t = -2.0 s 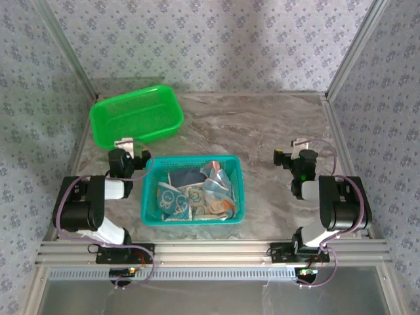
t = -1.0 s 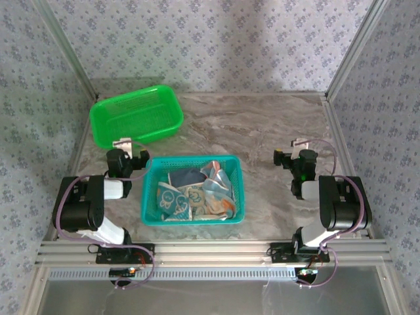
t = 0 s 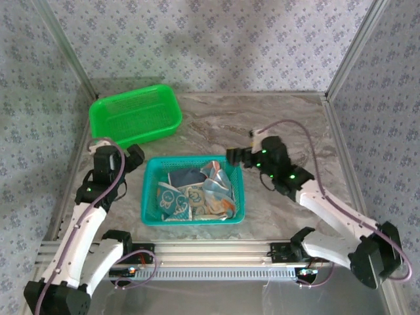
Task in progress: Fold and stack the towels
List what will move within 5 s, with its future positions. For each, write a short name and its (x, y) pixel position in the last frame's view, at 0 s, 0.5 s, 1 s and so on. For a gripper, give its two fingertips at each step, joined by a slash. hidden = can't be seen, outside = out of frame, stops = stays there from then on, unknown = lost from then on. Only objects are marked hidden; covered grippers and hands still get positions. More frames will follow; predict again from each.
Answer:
teal plastic basket: (193, 190) (193, 190) (214, 175) (244, 153) (256, 141) (255, 137) (260, 135) (283, 124) (293, 119) (299, 117) (299, 117)
teal and cream rabbit towel: (180, 202) (179, 202) (202, 182) (232, 155) (244, 142) (244, 140) (246, 136) (267, 125) (276, 122) (282, 119) (285, 115)
dark blue towel: (187, 179) (187, 179) (212, 161) hidden hidden hidden (260, 122) (279, 112) (287, 111) (293, 110) (292, 112)
orange and light blue towel: (218, 192) (218, 192) (238, 180) (266, 161) (277, 150) (276, 146) (282, 142) (304, 125) (312, 122) (316, 119) (316, 119)
robot's left gripper: (115, 163)/(135, 149) (123, 170)/(145, 159) (123, 171)/(145, 160) (125, 172)/(147, 161) (129, 174)/(151, 164) (128, 171)/(150, 161) (130, 172)/(152, 162) (131, 173)/(153, 163) (132, 172)/(155, 162) stops
robot's right gripper: (230, 149)/(251, 145) (184, 201)/(201, 184) (198, 192)/(216, 181) (243, 155)/(263, 152) (242, 135)/(262, 131) (246, 131)/(263, 130) (244, 152)/(258, 158) (279, 131)/(292, 138) (286, 122)/(300, 128) (281, 122)/(290, 125) (292, 110)/(293, 110)

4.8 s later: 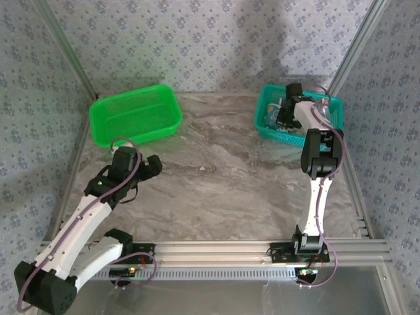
teal and cream rabbit towel: (282, 119) (291, 110) (265, 109) (238, 107) (225, 138) (222, 169) (221, 167) (220, 165) (220, 164) (219, 161) (213, 162)
robot's left gripper: (133, 171)/(155, 162) (133, 170)/(156, 161) (133, 168)/(155, 159) (131, 168)/(154, 158) (130, 167)/(153, 158) (146, 170)/(166, 165) (173, 179)/(185, 179) (185, 189)/(196, 192) (185, 182)/(197, 187) (193, 182)/(193, 182) (184, 171)/(184, 171)
robot's right gripper: (286, 124)/(287, 124) (300, 92)/(300, 92) (298, 71)/(299, 71) (271, 50)/(273, 50) (229, 111)/(229, 111) (236, 118)/(237, 118) (224, 119)/(238, 120) (229, 182)/(242, 181) (232, 198)/(245, 197) (243, 197)/(243, 197) (247, 178)/(247, 178)

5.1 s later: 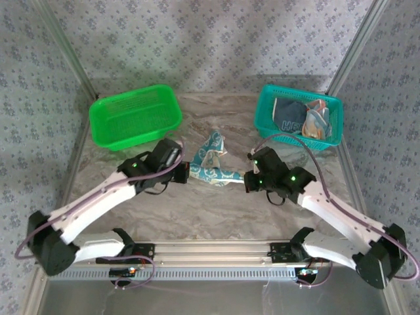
robot's left gripper: (186, 170)/(187, 170) (178, 171)/(190, 171) (183, 170)/(194, 169) (190, 174)/(197, 172) (193, 174)/(199, 172) (198, 174)/(201, 173) (196, 171)/(196, 171) (196, 171)/(196, 171) (196, 171)/(196, 171) (196, 171)/(196, 171) (195, 167)/(195, 167)
robot's right gripper: (247, 179)/(247, 179) (246, 173)/(246, 173) (242, 164)/(253, 165) (251, 173)/(260, 175) (250, 172)/(259, 174) (250, 172)/(259, 173) (250, 171)/(258, 173) (249, 170)/(255, 172) (248, 169)/(254, 171) (247, 167)/(252, 169) (250, 164)/(250, 164)

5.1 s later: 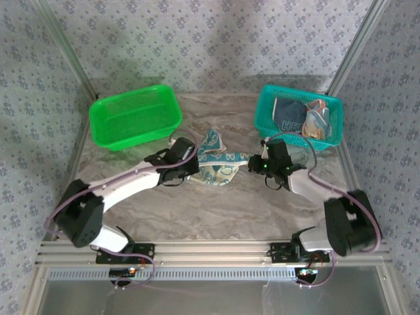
teal and cream rabbit towel: (216, 160) (210, 145) (206, 111) (207, 124) (201, 150) (209, 155) (215, 139) (210, 125) (212, 141) (214, 157) (212, 163)
robot's left gripper: (194, 166)/(194, 166) (182, 131)/(182, 131) (172, 74)/(172, 74) (170, 84)/(170, 84) (155, 111)/(155, 111) (164, 101)/(165, 101) (179, 99)/(179, 99) (170, 98)/(170, 98) (159, 113)/(159, 113) (178, 109)/(179, 109) (183, 132)/(183, 132)
robot's right gripper: (250, 162)/(250, 163) (246, 133)/(247, 133) (243, 82)/(244, 81) (240, 83)/(241, 83) (246, 112)/(247, 112) (246, 103)/(246, 103) (242, 100)/(242, 100) (251, 96)/(251, 96) (257, 111)/(257, 111) (249, 111)/(249, 112) (245, 129)/(246, 129)

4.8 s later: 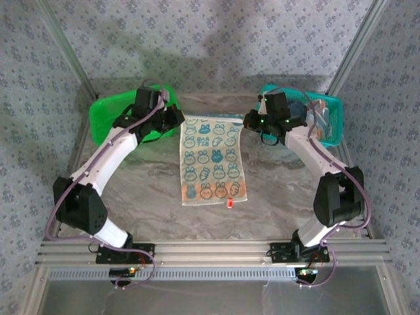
teal and cream rabbit towel: (212, 159) (213, 170) (213, 175) stops
robot's left gripper: (183, 118)/(183, 118) (183, 152)/(183, 152) (181, 176)/(181, 176) (180, 186)/(180, 186) (181, 199)/(181, 199) (182, 205)/(182, 205) (182, 206)/(182, 206) (181, 201)/(181, 201) (180, 203)/(182, 202) (174, 197)/(184, 194) (184, 181)/(188, 180)
robot's right gripper: (245, 121)/(246, 121) (245, 148)/(245, 149) (244, 171)/(244, 171) (243, 185)/(243, 185) (245, 195)/(245, 195) (244, 198)/(245, 198) (244, 200)/(246, 200) (244, 203)/(247, 203) (244, 203)/(251, 204) (242, 196)/(250, 197) (231, 192)/(236, 192)

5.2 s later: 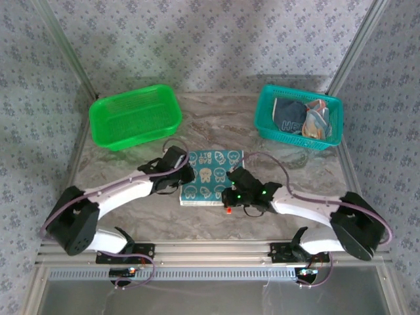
teal and cream rabbit towel: (213, 178) (213, 178) (213, 177) (213, 177) (213, 178) (213, 178) (212, 179) (208, 187) (205, 195) stops
robot's left gripper: (190, 175)/(192, 174) (198, 167)/(199, 167) (199, 162)/(200, 162) (195, 155)/(196, 155) (195, 152)/(196, 152) (198, 169)/(198, 169) (197, 172)/(197, 172) (194, 180)/(194, 180) (186, 188)/(187, 188) (173, 173)/(174, 173) (173, 174)/(174, 174)
robot's right gripper: (223, 197)/(224, 197) (208, 197)/(208, 197) (207, 198)/(208, 198) (208, 198)/(208, 198) (222, 173)/(223, 173) (233, 173)/(234, 173) (232, 177)/(234, 177) (222, 198)/(223, 198) (222, 205)/(225, 204) (229, 172)/(232, 171) (230, 167)/(230, 167)

